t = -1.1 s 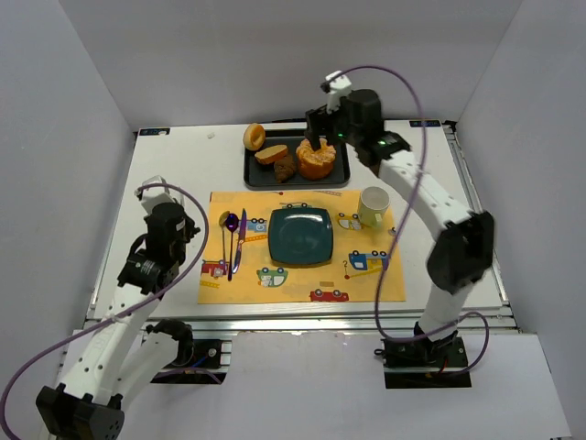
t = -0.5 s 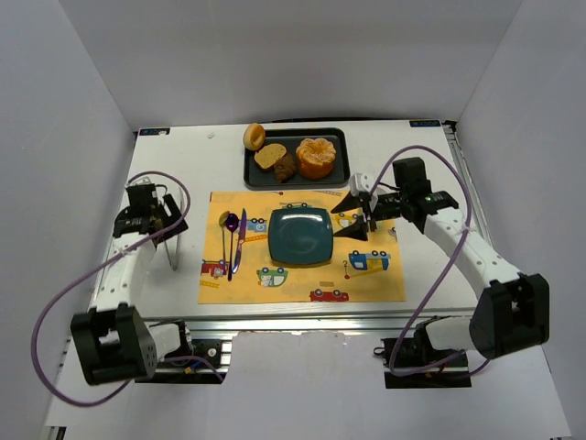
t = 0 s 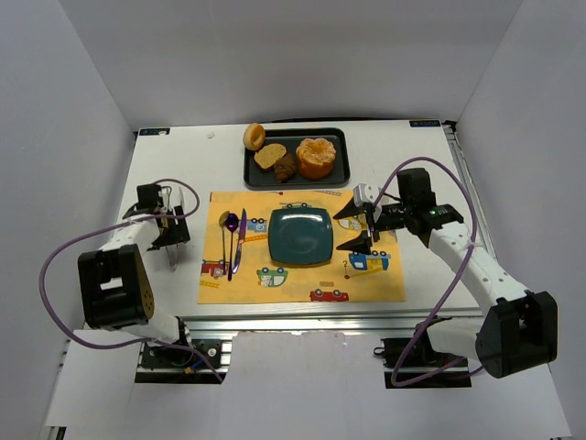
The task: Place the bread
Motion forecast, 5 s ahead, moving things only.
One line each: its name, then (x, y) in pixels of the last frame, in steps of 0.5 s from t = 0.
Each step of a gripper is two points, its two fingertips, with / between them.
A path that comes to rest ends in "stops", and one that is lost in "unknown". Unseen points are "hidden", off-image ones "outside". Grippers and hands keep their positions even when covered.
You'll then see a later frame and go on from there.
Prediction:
metal tongs: (174, 229) (168, 222) (186, 173) (222, 155) (231, 146) (238, 147) (236, 148) (235, 148) (236, 149) (237, 152) (239, 155)
robot's left gripper: (160, 247)/(183, 241) (168, 237)/(172, 236) (187, 192)/(192, 190) (217, 163)/(224, 161) (226, 154)/(235, 152) (232, 153)/(242, 154) (229, 152)/(240, 153) (227, 151)/(239, 152) (228, 155)/(240, 156) (232, 161)/(238, 161) (233, 157)/(238, 157)
robot's right gripper: (335, 247)/(333, 218) (337, 244)/(336, 215) (340, 240)/(340, 211) stops

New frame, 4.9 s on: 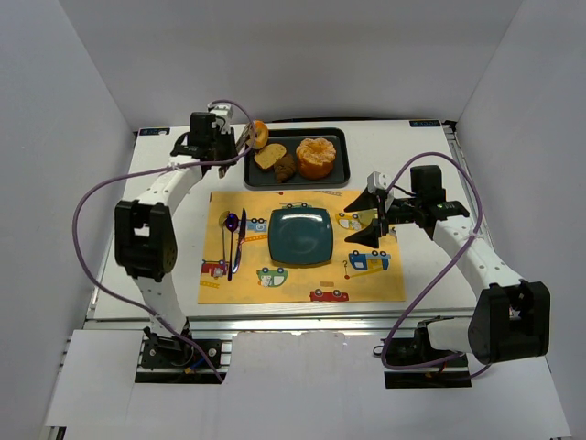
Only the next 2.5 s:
orange bagel: (257, 134) (284, 167) (301, 227) stops
metal tongs: (238, 149) (249, 195) (263, 246) (259, 243) (211, 205) (182, 226)
robot's left gripper: (233, 157)/(238, 157) (245, 205)/(250, 205) (259, 254)/(263, 254) (252, 249)/(263, 250) (202, 212)/(206, 212) (171, 237)/(187, 234)

